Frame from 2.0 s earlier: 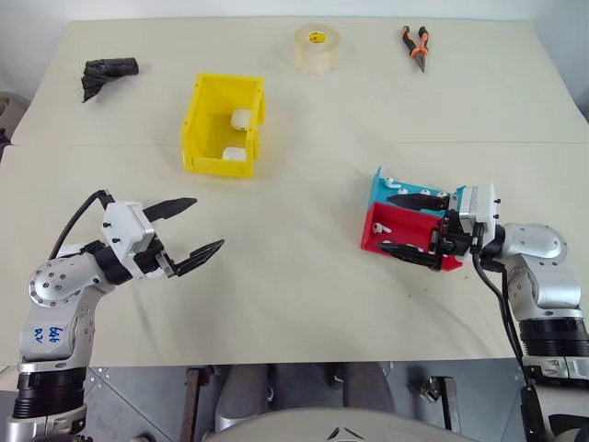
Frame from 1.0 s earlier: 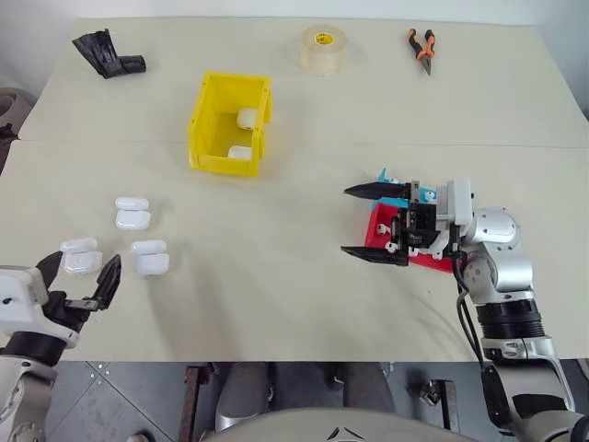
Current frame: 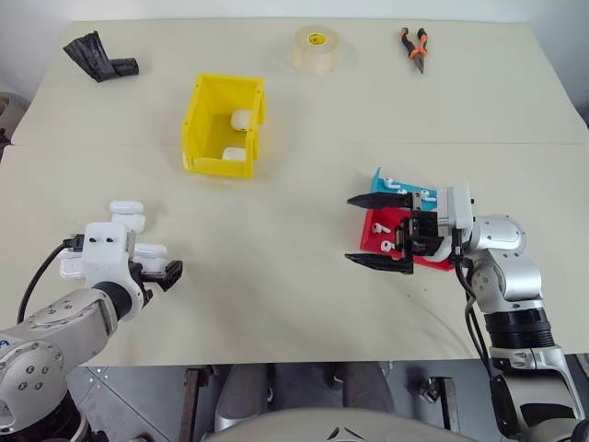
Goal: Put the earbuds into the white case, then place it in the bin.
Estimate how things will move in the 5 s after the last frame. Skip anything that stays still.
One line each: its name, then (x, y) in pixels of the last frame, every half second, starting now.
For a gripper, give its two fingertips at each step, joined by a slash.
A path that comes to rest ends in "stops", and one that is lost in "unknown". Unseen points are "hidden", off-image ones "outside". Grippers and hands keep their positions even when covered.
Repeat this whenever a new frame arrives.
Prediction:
white earbud charging case: (150, 260) (157, 252) (209, 218) (318, 204) (345, 210) (349, 230) (350, 238) stops
white earbud: hidden hidden hidden hidden (444, 256) (444, 256) (445, 256) (447, 255) (447, 256) (445, 256) (421, 217)
left gripper: (132, 258)/(180, 262) (141, 254)/(184, 258) (196, 214)/(233, 227) (307, 185)/(338, 226) (340, 190)/(364, 237) (349, 207)/(366, 259) (352, 213)/(367, 268) (353, 214)/(367, 269) (353, 215)/(367, 269) (352, 214)/(365, 268) (351, 215)/(362, 269)
right gripper: (346, 201)/(344, 255) (347, 196)/(342, 250) (357, 193)/(348, 245) (412, 193)/(393, 242) (464, 224)/(441, 267) (442, 227)/(426, 268) (435, 232)/(424, 268) (441, 240)/(434, 269) (442, 247)/(438, 263) (439, 249)/(437, 261) (418, 208)/(412, 224)

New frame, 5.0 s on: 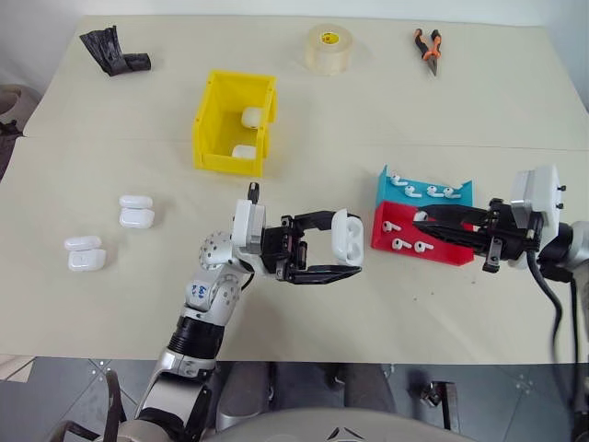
white earbud charging case: (347, 239) (345, 230) (346, 229) (347, 231) (344, 226) (341, 221) (341, 219) (344, 219) (340, 216) stops
white earbud: (421, 217) (375, 198) (360, 201) (357, 217) (351, 217) (347, 211) (348, 210) (350, 209) (345, 206) stops
white earbud: (433, 192) (433, 192) (433, 192) (433, 192) (433, 192) (433, 192) (433, 192) (432, 191) (425, 189) (425, 189) (419, 185)
red and blue tray: (423, 217) (423, 217) (423, 217) (423, 217) (423, 217) (423, 217) (423, 217) (422, 217) (414, 215) stops
left gripper: (351, 215)/(362, 269) (348, 208)/(360, 262) (348, 208)/(360, 262) (349, 211)/(361, 263) (346, 208)/(358, 257) (342, 201)/(355, 251) (343, 200)/(356, 248) (345, 200)/(359, 247) (341, 198)/(356, 243) stops
right gripper: (418, 208)/(412, 224) (371, 186)/(364, 203) (356, 190)/(348, 205) (357, 205)/(350, 222) (378, 204)/(364, 232) (446, 204)/(424, 247) (471, 178)/(448, 219) (445, 163)/(434, 200) (421, 174)/(416, 203) (421, 180)/(418, 198) (416, 179)/(414, 191)

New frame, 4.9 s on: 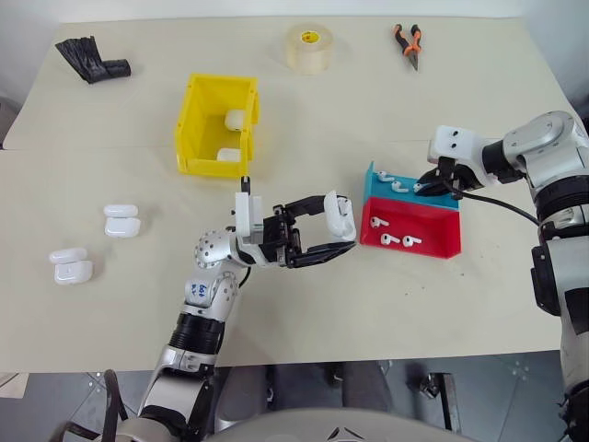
white earbud charging case: (340, 216) (340, 216) (338, 215) (341, 216) (341, 215) (338, 213) (333, 215) (339, 226) (337, 232) (297, 179) (242, 124)
white earbud: (420, 188) (417, 175) (395, 179) (370, 200) (352, 215) (350, 217) (341, 225) hidden hidden hidden hidden
left gripper: (341, 198)/(356, 243) (341, 198)/(356, 243) (340, 197)/(353, 243) (342, 197)/(356, 244) (343, 197)/(357, 243) (340, 196)/(352, 239) (335, 197)/(346, 242) (341, 206)/(347, 247) (341, 214)/(345, 252) (290, 163)/(314, 195) (226, 116)/(261, 130)
right gripper: (417, 181)/(415, 193) (413, 168)/(410, 180) (395, 168)/(389, 184) (372, 190)/(364, 203) (352, 208)/(345, 222) (349, 208)/(344, 225) (382, 203)/(372, 242) (353, 219)/(352, 226) (354, 231)/(352, 237) (397, 192)/(380, 222) (404, 169)/(377, 210)

